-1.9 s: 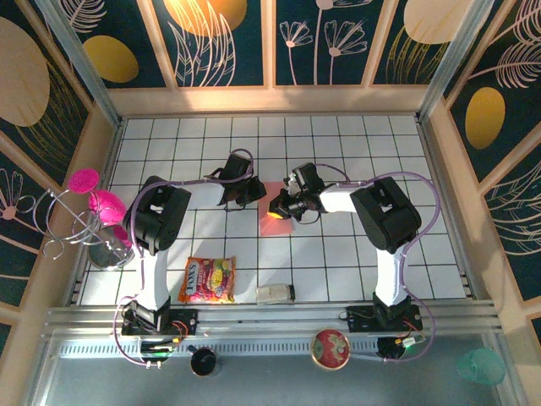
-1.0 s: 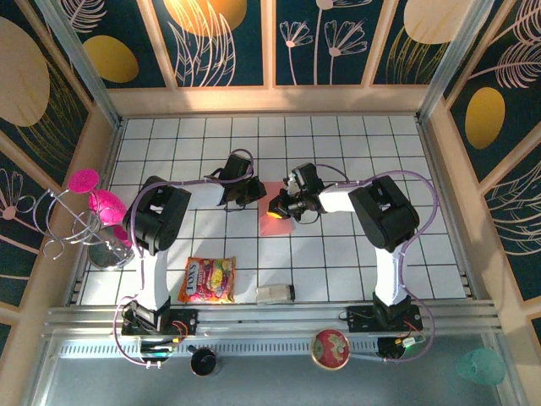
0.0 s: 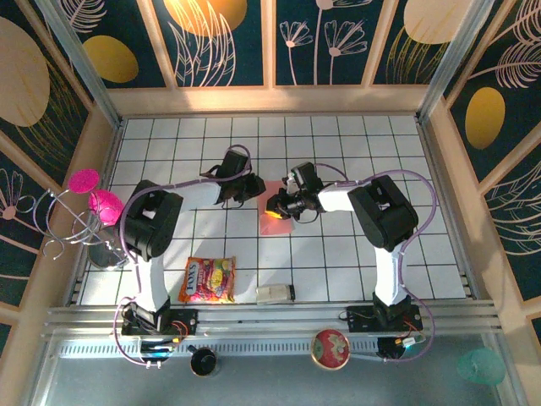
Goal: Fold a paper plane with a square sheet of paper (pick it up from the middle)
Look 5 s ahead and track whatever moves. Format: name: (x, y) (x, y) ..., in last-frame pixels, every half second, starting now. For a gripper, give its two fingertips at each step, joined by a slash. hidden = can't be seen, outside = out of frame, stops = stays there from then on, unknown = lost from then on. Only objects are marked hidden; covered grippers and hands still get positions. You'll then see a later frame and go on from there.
robot's left gripper: (257, 190)/(262, 188) (246, 184)/(252, 181) (258, 200)/(258, 200) (262, 211)/(262, 211) stops
robot's right gripper: (265, 211)/(268, 212) (261, 207)/(268, 211) (268, 211)/(268, 211) (268, 212)/(268, 212) (268, 209)/(268, 209) (273, 208)/(273, 208) (299, 195)/(299, 195) (276, 201)/(276, 201) (282, 202)/(282, 202) (280, 197)/(280, 197) (276, 208)/(276, 208)

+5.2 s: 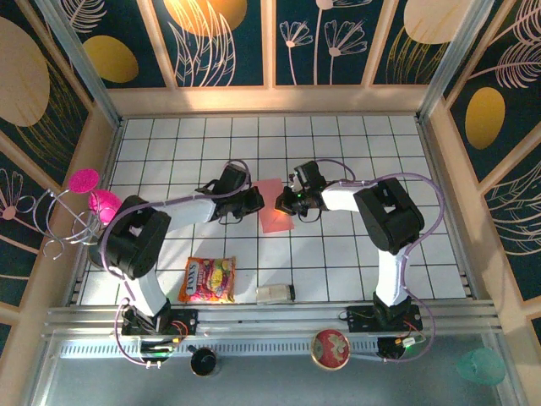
robot's left gripper: (261, 204)/(261, 204) (271, 215)/(271, 215) (274, 216)/(274, 216) (274, 217)/(274, 217) (272, 221)/(272, 221) (269, 225)/(269, 225) (258, 234)/(258, 234) (265, 214)/(265, 214) (265, 221)/(265, 221) stops

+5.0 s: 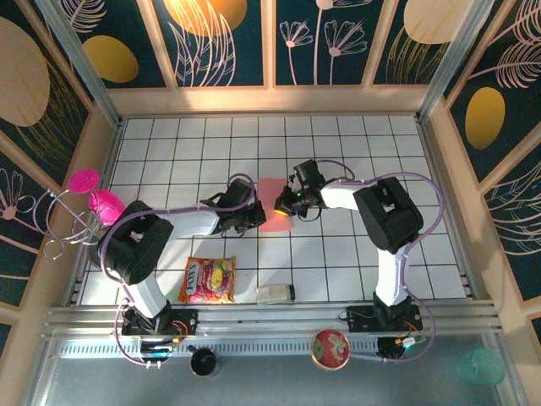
robot's left gripper: (263, 219)/(263, 219) (266, 227)/(266, 227) (265, 224)/(265, 224) (261, 228)/(261, 228) (265, 219)/(265, 219) (262, 223)/(262, 223) (262, 223)/(262, 223) (262, 223)/(262, 223) (262, 219)/(265, 218) (260, 205)/(266, 202) (258, 209)/(264, 206)
robot's right gripper: (276, 209)/(276, 209) (276, 209)/(276, 209) (275, 209)/(275, 209) (275, 209)/(276, 209) (276, 209)/(276, 209) (275, 208)/(275, 208) (279, 201)/(279, 201) (277, 207)/(277, 207) (293, 191)/(296, 193) (281, 201)/(288, 206) (278, 207)/(285, 212)

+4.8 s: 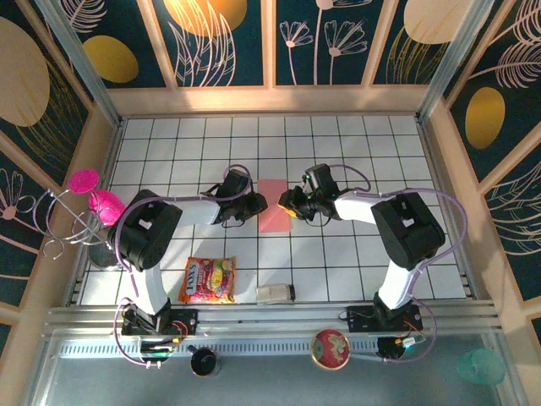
pink paper: (273, 206) (273, 206) (273, 206) (272, 205) (279, 190) (274, 173) (270, 161) (270, 166) (255, 167) (251, 174) (250, 183)
robot's left gripper: (258, 208)/(264, 205) (258, 209)/(263, 206) (258, 209)/(263, 206) (255, 208)/(261, 205) (240, 196)/(255, 185) (250, 180)/(261, 168) (260, 178)/(265, 171) (260, 175)/(262, 174) (248, 176)/(249, 176) (229, 170)/(230, 170) (241, 181)/(244, 181)
robot's right gripper: (279, 204)/(285, 209) (278, 207)/(283, 212) (271, 206)/(274, 209) (270, 209)/(271, 210) (277, 189)/(277, 189) (276, 169)/(276, 169) (274, 169)/(274, 169) (275, 171)/(276, 172) (297, 171)/(303, 177) (312, 178)/(320, 184) (323, 180)/(331, 186)

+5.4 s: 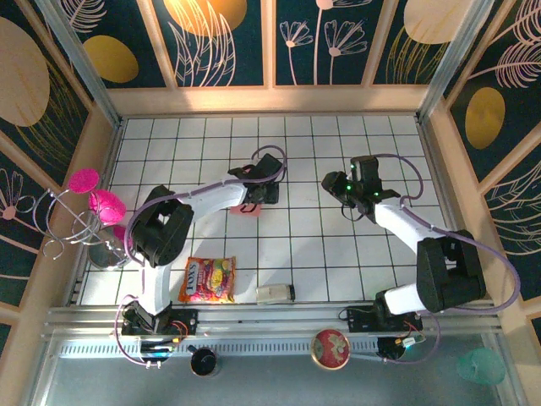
pink paper: (250, 189) (250, 190) (254, 194) (265, 202) (277, 211) stops
robot's left gripper: (256, 193)/(270, 193) (218, 187)/(243, 180) (205, 195)/(231, 185) (219, 197)/(243, 188) (240, 209)/(259, 200) (254, 221)/(264, 216) (259, 229)/(265, 226) (258, 231)/(265, 227) (258, 231)/(265, 227) (259, 231)/(265, 227) (265, 228)/(269, 226)
robot's right gripper: (325, 182)/(333, 188) (276, 191)/(282, 194) (253, 200)/(257, 201) (278, 218)/(282, 219) (281, 203)/(286, 205) (284, 212)/(289, 214) (285, 212)/(289, 214) (281, 209)/(285, 211) (278, 219)/(281, 220) stops

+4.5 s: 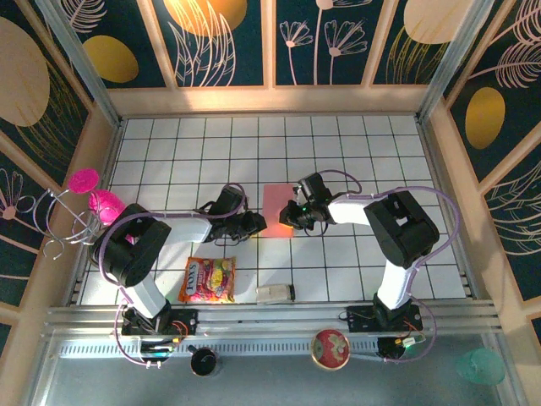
pink paper: (277, 211) (277, 211) (277, 211) (277, 210) (277, 206) (276, 206) (275, 205) (275, 205) (274, 204) (269, 208) (265, 213)
robot's left gripper: (259, 231)/(265, 227) (265, 228)/(269, 226) (263, 223)/(266, 221) (267, 215)/(267, 215) (266, 210)/(266, 210) (267, 208)/(267, 208) (267, 208)/(267, 208) (267, 208)/(267, 208) (266, 209)/(267, 208) (251, 198)/(257, 192) (265, 196)/(268, 194)
robot's right gripper: (280, 221)/(282, 222) (280, 221)/(282, 222) (280, 221)/(282, 222) (279, 219)/(283, 220) (274, 194)/(288, 191) (266, 225)/(280, 212) (270, 227)/(283, 213) (274, 226)/(283, 215) (272, 223)/(275, 219) (266, 229)/(266, 229) (261, 233)/(261, 233)

